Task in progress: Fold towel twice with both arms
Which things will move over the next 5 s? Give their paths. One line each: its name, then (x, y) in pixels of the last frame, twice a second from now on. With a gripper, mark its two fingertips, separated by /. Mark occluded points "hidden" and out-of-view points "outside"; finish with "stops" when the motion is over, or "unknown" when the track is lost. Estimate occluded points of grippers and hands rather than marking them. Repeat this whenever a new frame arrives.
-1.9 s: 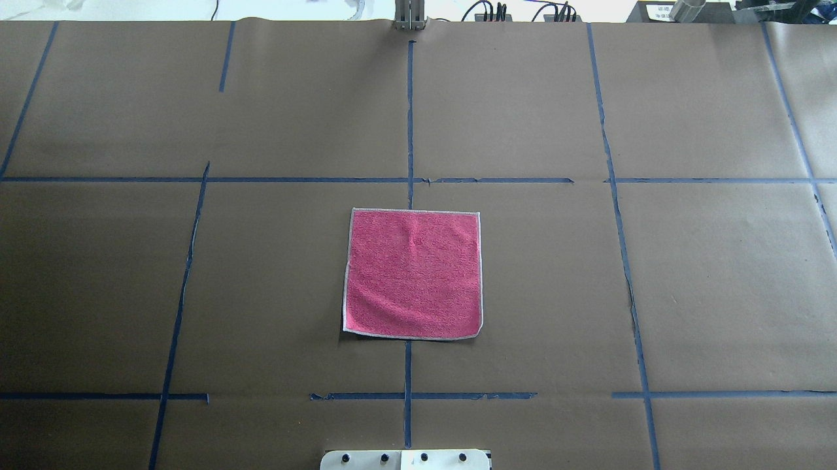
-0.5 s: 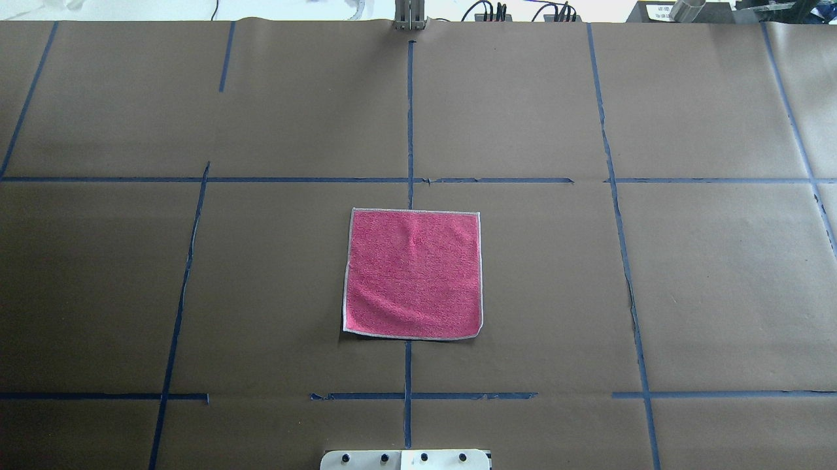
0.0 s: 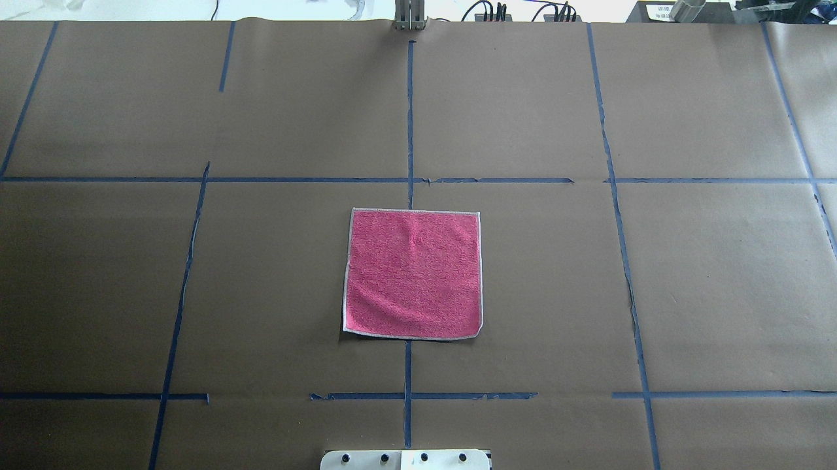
robot's left gripper: outside outside outside (86, 239)/(134, 220) (215, 265)/(260, 241) (248, 274)/(292, 249) (254, 276)/(298, 251) (260, 283)/(305, 257) (288, 311)/(333, 285) (316, 342)/(355, 320) (329, 340)/(350, 329)
robot's right gripper: outside (823, 240)/outside (666, 246)/(714, 254) (516, 290)/(564, 307) (452, 318)/(500, 341) (455, 320)/(497, 341) (456, 323)/(489, 340) (472, 332)/(474, 333) stops

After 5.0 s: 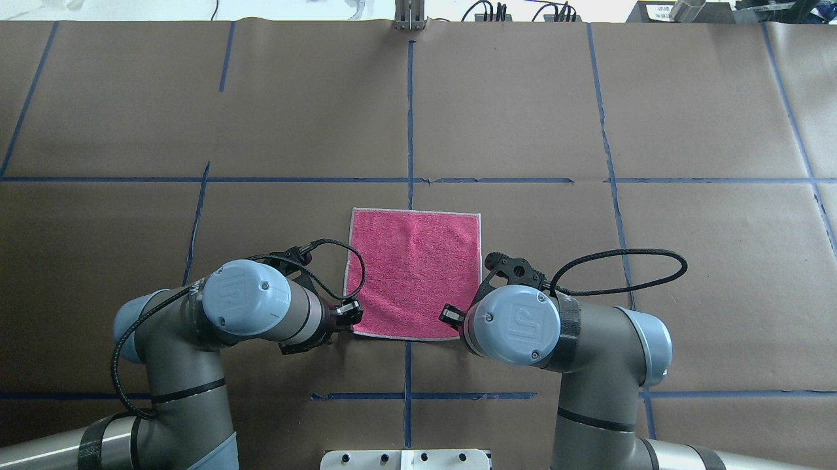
pink and grey towel: (413, 274) (413, 274) (414, 274) (422, 280) (422, 269) (421, 260) (421, 255) (421, 251) stops
robot's left gripper: (329, 340)/(350, 329) (342, 334)/(344, 333) (348, 333)/(348, 332) (355, 331)/(355, 331) (354, 305)/(354, 304) (357, 269)/(358, 269) (355, 254)/(355, 254) (359, 236)/(359, 236) (356, 230)/(356, 230) (357, 230)/(365, 224) (350, 247)/(377, 226)
robot's right gripper: (471, 332)/(472, 332) (471, 331)/(471, 332) (473, 331)/(473, 331) (488, 333)/(488, 333) (488, 295)/(488, 296) (480, 251)/(480, 251) (474, 230)/(475, 230) (474, 217)/(474, 218) (474, 214)/(476, 216) (468, 209)/(483, 219) (474, 200)/(502, 221)

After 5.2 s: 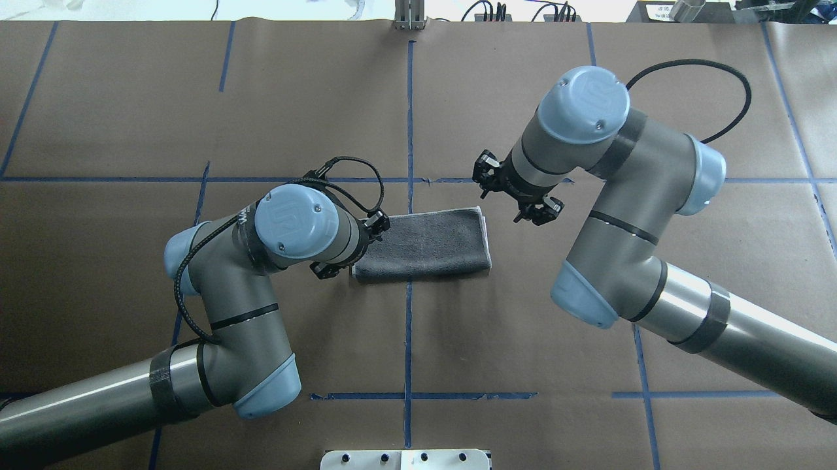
pink and grey towel: (421, 244) (421, 244) (421, 244) (420, 245) (417, 245) (431, 244) (450, 243) (462, 241) (472, 238) stops
robot's left gripper: (350, 260)/(376, 237) (350, 280)/(374, 255) (350, 287)/(373, 263) (355, 283)/(368, 270) (356, 275)/(356, 274) (377, 254)/(378, 253) (435, 231)/(436, 231) (480, 233)/(480, 233) (496, 230)/(497, 229) (506, 232)/(526, 220) (479, 243)/(525, 216)
robot's right gripper: (485, 196)/(515, 218) (512, 178)/(556, 209) (524, 178)/(568, 209) (523, 179)/(568, 210) (521, 178)/(566, 209) (534, 168)/(579, 200) (596, 155)/(643, 186) (633, 157)/(682, 185) (638, 160)/(688, 188) (649, 166)/(700, 195) (655, 163)/(705, 192)

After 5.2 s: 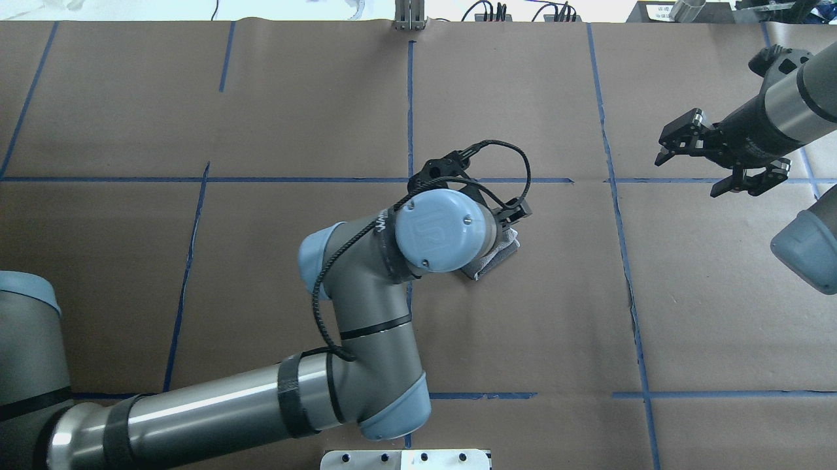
robot's left gripper: (460, 244)/(507, 218) (350, 225)/(401, 208) (178, 217)/(232, 218) outside/(18, 236) outside outside outside outside outside outside outside
robot's right gripper: (660, 162)/(711, 190) (706, 165)/(760, 183) (773, 181)/(824, 181) (834, 193)/outside outside outside outside outside outside outside outside

